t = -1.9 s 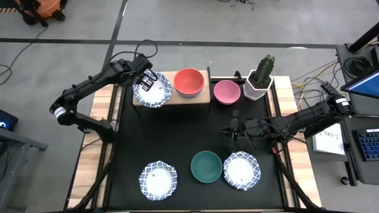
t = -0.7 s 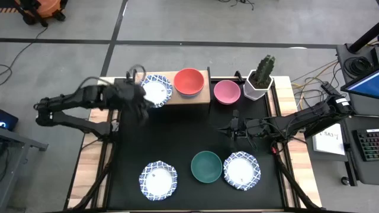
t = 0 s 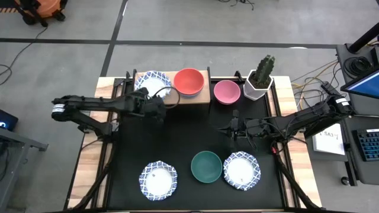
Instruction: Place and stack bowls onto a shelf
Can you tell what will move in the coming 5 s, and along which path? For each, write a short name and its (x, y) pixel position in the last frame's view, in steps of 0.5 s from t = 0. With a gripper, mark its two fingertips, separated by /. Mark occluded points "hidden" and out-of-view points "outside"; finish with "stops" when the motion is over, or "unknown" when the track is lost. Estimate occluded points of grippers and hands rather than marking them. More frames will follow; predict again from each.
green bowl: (207, 167) (207, 167) (207, 167) (207, 167) (207, 167) (207, 167) (207, 167) (207, 167) (200, 146) (193, 124) (188, 104)
left gripper: (161, 102)/(158, 114) (160, 107)/(155, 120) (162, 127)/(155, 140) (165, 137)/(158, 148) (168, 132)/(165, 138) (171, 128)/(170, 130) stops
right gripper: (217, 130)/(217, 131) (217, 130)/(217, 131) (216, 132)/(216, 134) (213, 139)/(215, 142) (211, 147)/(216, 154) (209, 155)/(217, 162) (210, 159)/(220, 161) (215, 160)/(217, 160) (209, 139)/(211, 139) (202, 117)/(205, 118) (197, 98)/(200, 98)

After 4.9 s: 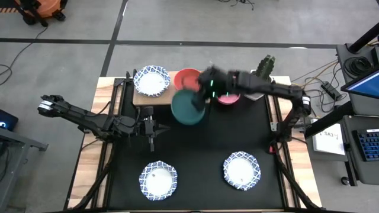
green bowl: (188, 107) (189, 93) (190, 80) stops
left gripper: (171, 127)/(171, 129) (171, 127)/(171, 129) (171, 127)/(171, 129) (171, 127)/(171, 129) (171, 127)/(171, 129) (171, 127)/(171, 129) (171, 127)/(171, 129) (172, 127)/(172, 128) (175, 131)/(175, 133) (181, 132)/(180, 134) (171, 145)/(169, 144)
right gripper: (197, 101)/(200, 101) (199, 87)/(201, 87) (200, 74)/(203, 74) (200, 71)/(203, 71) (200, 71)/(204, 71) (198, 73)/(205, 72) (197, 74)/(208, 72) (193, 89)/(200, 99) (216, 117)/(221, 125) (224, 116)/(230, 124) (224, 123)/(229, 131)

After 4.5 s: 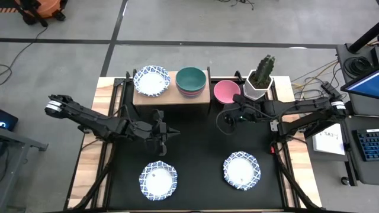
blue and white patterned paper bowl: (158, 180) (158, 181) (158, 181) (158, 181) (158, 178) (153, 126) (150, 94) (148, 74) (148, 72) (148, 74) (148, 75)
left gripper: (181, 132)/(180, 134) (171, 145)/(169, 144) (161, 157)/(158, 155) (153, 167)/(149, 163) (152, 163)/(149, 161) (139, 117)/(137, 118) (136, 87)/(134, 88) (137, 67)/(135, 68) (137, 64)/(135, 65) (137, 66)/(135, 67) (136, 67)/(134, 69)
right gripper: (224, 116)/(230, 124) (224, 123)/(229, 131) (224, 129)/(229, 137) (224, 134)/(228, 143) (222, 134)/(226, 142) (221, 134)/(225, 142) (220, 134)/(224, 142) (220, 134)/(224, 142) (220, 132)/(224, 141) stops

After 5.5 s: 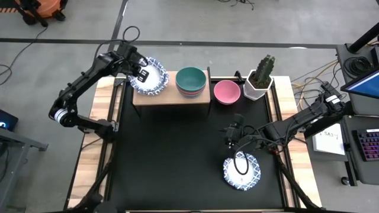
blue and white patterned paper bowl: (147, 75) (147, 75) (146, 75) (149, 78) (152, 81) stops
left gripper: (136, 67)/(133, 69) (136, 67)/(133, 69) (136, 66)/(133, 68) (140, 70)/(135, 74) (145, 73)/(136, 79) (157, 89)/(148, 101) (162, 111)/(161, 112) (163, 108)/(163, 110) stops
right gripper: (220, 130)/(224, 140) (220, 130)/(224, 140) (220, 130)/(224, 140) (220, 130)/(224, 140) (220, 130)/(224, 140) (220, 130)/(224, 140) (225, 115)/(229, 125) (226, 107)/(230, 117) (227, 101)/(231, 111) stops

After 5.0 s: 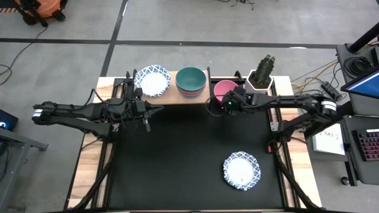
pink bowl: (227, 92) (228, 93) (228, 94) (224, 85) (206, 74) (193, 74) (191, 77) stops
left gripper: (164, 106)/(164, 108) (164, 106)/(164, 108) (164, 106)/(164, 108) (164, 106)/(164, 108) (164, 106)/(164, 108) (164, 107)/(164, 109) (164, 107)/(164, 109) (164, 109)/(164, 110) (167, 116)/(167, 118) (172, 121)/(172, 123) (176, 122)/(176, 124)
right gripper: (226, 99)/(230, 109) (229, 101)/(230, 104) (227, 103)/(228, 106) (223, 98)/(224, 100) (204, 89)/(205, 92) (191, 86)/(192, 89) (188, 82)/(188, 89) (193, 84)/(192, 92) (217, 101)/(218, 113) (226, 129)/(229, 139) (233, 139)/(235, 149)

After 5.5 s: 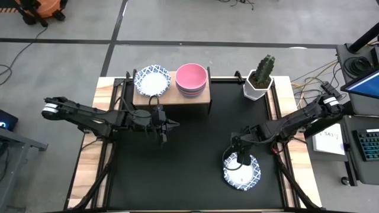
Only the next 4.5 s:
blue and white patterned paper bowl: (242, 171) (242, 171) (219, 152) (208, 142) (206, 146) (201, 145) (176, 109) (154, 82) (147, 74) (148, 76)
left gripper: (180, 123)/(180, 125) (182, 122)/(182, 124) (195, 130)/(196, 138) (200, 132)/(203, 141) (201, 137)/(201, 138) (192, 134)/(191, 136) (160, 102)/(159, 104) (139, 80)/(138, 83) (134, 71)/(132, 76) (138, 69)/(133, 78)
right gripper: (240, 149)/(242, 160) (240, 154)/(242, 157) (223, 141)/(224, 144) (211, 134)/(212, 137) (208, 134)/(209, 140) (219, 125)/(219, 139) (221, 127)/(227, 142) (221, 127)/(229, 143) (220, 127)/(227, 142) (220, 127)/(224, 141)

